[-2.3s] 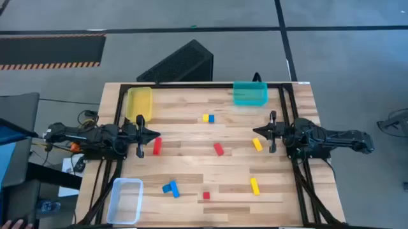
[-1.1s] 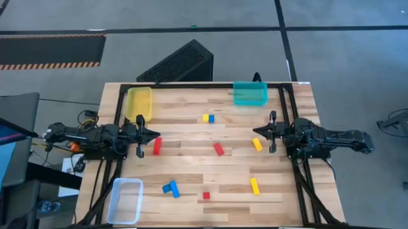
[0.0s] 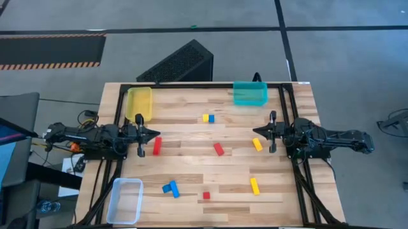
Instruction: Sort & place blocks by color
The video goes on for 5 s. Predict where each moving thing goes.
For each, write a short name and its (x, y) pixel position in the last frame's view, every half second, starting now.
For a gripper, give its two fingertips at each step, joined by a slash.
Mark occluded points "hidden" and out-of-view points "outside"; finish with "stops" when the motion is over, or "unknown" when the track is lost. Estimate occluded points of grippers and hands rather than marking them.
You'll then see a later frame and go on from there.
yellow cube: (205, 118) (205, 118) (205, 118) (205, 118) (205, 118) (205, 118) (205, 118) (205, 117) (206, 117) (206, 116) (200, 109)
robot's left gripper: (160, 132)/(160, 132) (159, 127)/(159, 127) (160, 123)/(160, 123) (156, 117)/(159, 119) (159, 109)/(162, 113) (178, 112)/(182, 117) (204, 113)/(207, 122) (204, 110)/(206, 119) (205, 113)/(206, 120) (205, 114)/(206, 117) (201, 106)/(202, 109)
robot's right gripper: (253, 131)/(253, 130) (258, 112)/(259, 111) (257, 117)/(257, 116) (256, 125)/(261, 124) (246, 114)/(252, 110) (241, 112)/(247, 108) (242, 115)/(248, 111) (240, 114)/(246, 110) stops

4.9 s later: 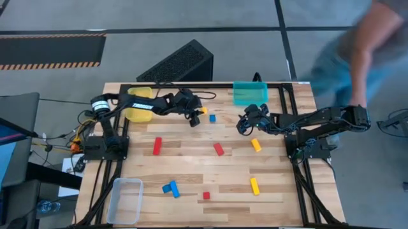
yellow cube: (203, 111) (194, 107) hidden hidden hidden hidden hidden hidden (142, 107) stops
medium yellow block: (256, 145) (256, 145) (256, 145) (256, 145) (256, 145) (256, 145) (256, 145) (258, 146) hidden hidden (221, 138)
robot's left gripper: (203, 108)/(203, 111) (178, 101)/(180, 104) (139, 93)/(143, 94) (138, 95)/(142, 96) (141, 104)/(146, 105) (139, 107)/(145, 108) (142, 99)/(149, 101) (173, 106)/(177, 113) (184, 117)/(187, 125) (201, 124)/(203, 134) (216, 130)/(216, 141)
robot's right gripper: (238, 115)/(244, 111) (236, 118)/(242, 113) (235, 115)/(240, 110) (236, 116)/(241, 112) (235, 119)/(239, 115) (235, 119)/(240, 114) (243, 130)/(249, 124) (254, 142)/(261, 138) (254, 148)/(260, 144) (233, 143)/(234, 138) (221, 143)/(221, 138)

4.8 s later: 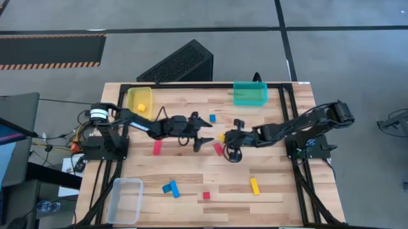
medium yellow block: (224, 138) (218, 138) (212, 133) (192, 113) hidden hidden hidden hidden (147, 104) stops
robot's left gripper: (213, 126)/(215, 138) (217, 133)/(217, 142) (217, 133)/(217, 137) (178, 102)/(180, 105) (140, 98)/(145, 100) (132, 93)/(141, 97) (169, 103)/(176, 110) (182, 110)/(185, 118) (187, 119)/(189, 128) stops
robot's right gripper: (223, 142)/(224, 137) (220, 142)/(220, 138) (218, 142)/(220, 135) (227, 133)/(231, 125) (224, 126)/(229, 119) (226, 132)/(231, 125) (242, 146)/(248, 142) (251, 173)/(258, 170) (249, 188)/(254, 182) (246, 177)/(250, 173) (245, 187)/(249, 183)

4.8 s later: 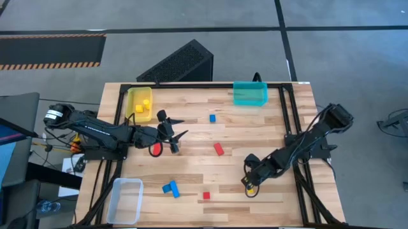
long yellow block: (249, 186) (248, 192) hidden hidden hidden hidden hidden hidden hidden (245, 172) (244, 171)
robot's left gripper: (185, 121)/(188, 130) (183, 120)/(187, 129) (182, 121)/(185, 129) (181, 121)/(185, 129) (179, 121)/(183, 129) (178, 121)/(182, 129) (180, 119)/(185, 126) (183, 124)/(187, 131) (184, 126)/(187, 134) (185, 129)/(187, 137) (185, 131)/(187, 139)
robot's right gripper: (247, 181)/(251, 177) (247, 183)/(251, 178) (247, 178)/(251, 172) (247, 184)/(254, 178) (254, 173)/(261, 166) (252, 173)/(260, 168) (249, 173)/(252, 169) (245, 164)/(247, 162) (247, 176)/(250, 166) stops

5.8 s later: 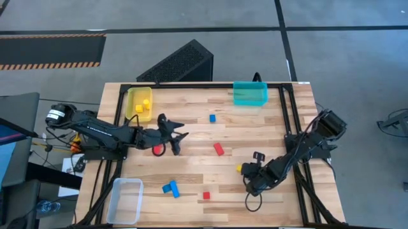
long yellow block: (243, 169) (224, 153) (215, 150) (213, 145) (210, 144) (187, 120) hidden hidden hidden hidden hidden
robot's left gripper: (185, 124)/(189, 132) (199, 133)/(201, 138) (208, 140)/(209, 144) (208, 142)/(210, 145) (209, 144)/(209, 145) (171, 112)/(172, 113) (139, 106)/(141, 106) (135, 105)/(140, 106) (143, 107)/(149, 110) (150, 107)/(155, 110) (158, 108)/(163, 112)
robot's right gripper: (245, 171)/(246, 168) (225, 155)/(226, 152) (217, 150)/(218, 147) (215, 145)/(215, 142) (213, 145)/(214, 141) (215, 146)/(218, 138) (214, 145)/(218, 137) (214, 144)/(218, 136) (220, 143)/(224, 136) (217, 148)/(221, 142) (217, 148)/(222, 141)

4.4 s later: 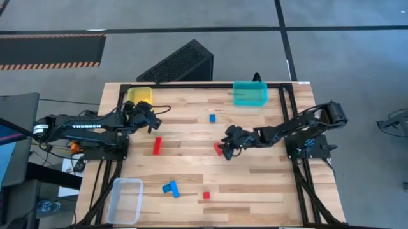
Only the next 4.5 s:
medium red block: (219, 149) (215, 151) (212, 154) (206, 165) (205, 167) hidden hidden hidden hidden hidden
robot's left gripper: (148, 107)/(154, 110) (156, 106)/(161, 110) (160, 108)/(164, 113) stops
robot's right gripper: (217, 146)/(221, 141) (218, 146)/(223, 140) (221, 148)/(225, 143) (223, 144)/(226, 139) (206, 164)/(208, 155) (209, 168)/(210, 158) (225, 164)/(226, 154) (231, 164)/(228, 155) (232, 161)/(229, 155) (224, 139)/(224, 134)

